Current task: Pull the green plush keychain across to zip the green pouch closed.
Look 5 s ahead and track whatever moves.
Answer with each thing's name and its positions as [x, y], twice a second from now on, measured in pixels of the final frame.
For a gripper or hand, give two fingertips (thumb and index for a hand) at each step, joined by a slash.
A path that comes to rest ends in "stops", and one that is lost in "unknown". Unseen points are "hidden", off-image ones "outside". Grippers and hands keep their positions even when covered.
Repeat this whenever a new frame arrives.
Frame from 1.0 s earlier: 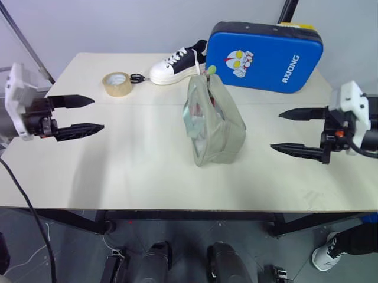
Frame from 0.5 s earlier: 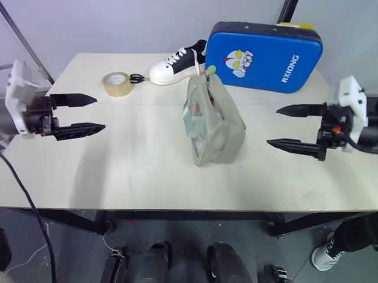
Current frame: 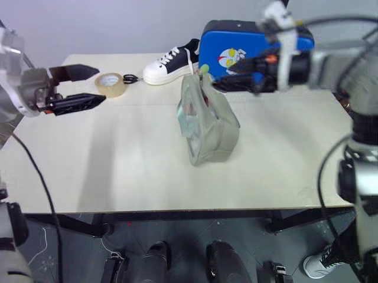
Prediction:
green pouch with clear window: [209, 120] [204, 120] [197, 108] [192, 146] [192, 141] [193, 144] [193, 144] [187, 140] stops
green plush keychain: [204, 70] [198, 70] [174, 55] [136, 127] [137, 124] [136, 127] [136, 128] [130, 129] [130, 127] [142, 122] [172, 116]
left gripper: [100, 71]/[107, 97] [109, 82]/[113, 108] [113, 95]/[118, 120] [116, 96]/[120, 121] [118, 97]/[122, 121] [122, 101]/[125, 126] [123, 103]/[125, 127] [123, 114]/[126, 137] [126, 120]/[128, 129] [137, 117]/[139, 123] [165, 106]/[168, 119]
right gripper: [227, 69]/[211, 85] [184, 84]/[177, 103] [190, 84]/[186, 91] [193, 131]/[190, 138] [193, 126]/[190, 133] [193, 123]/[191, 155] [229, 118]/[230, 150] [227, 136]/[226, 141] stops
human hand: outside outside outside outside [347, 96]/[352, 97] outside outside [363, 101]/[366, 105] [369, 110]/[372, 116] outside outside

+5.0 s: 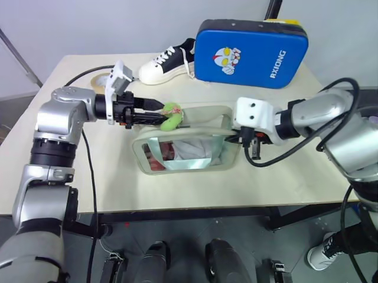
green pouch with clear window: [185, 140] [185, 139] [186, 139] [189, 141] [193, 143] [192, 141] [189, 140] [187, 140] [187, 143] [189, 143] [191, 144]
green plush keychain: [172, 116] [175, 115] [176, 116] [178, 116] [181, 111] [203, 104] [281, 118] [253, 146] [249, 162] [243, 155] [244, 156]
left gripper: [165, 106]/[168, 119] [137, 96]/[140, 119] [142, 130]/[146, 137] [145, 127]/[149, 134] [148, 128]/[152, 135] [147, 127]/[151, 134] [144, 128]/[148, 135] [142, 127]/[146, 134] [142, 127]/[146, 134] [145, 127]/[148, 136] [109, 114]/[116, 139]
right gripper: [226, 134]/[224, 140] [225, 134]/[223, 139] [225, 134]/[223, 139] [219, 91]/[215, 125] [175, 104]/[171, 123] [201, 103]/[199, 108] [292, 116]/[293, 120] [258, 145]/[259, 149] [248, 157]/[249, 162] [260, 121]/[249, 140] [264, 126]/[256, 150]
human hand: outside [359, 98]/[362, 104] [363, 107]/[367, 113] outside outside [368, 106]/[372, 112] outside outside outside [346, 108]/[348, 112] [348, 112]/[353, 117]

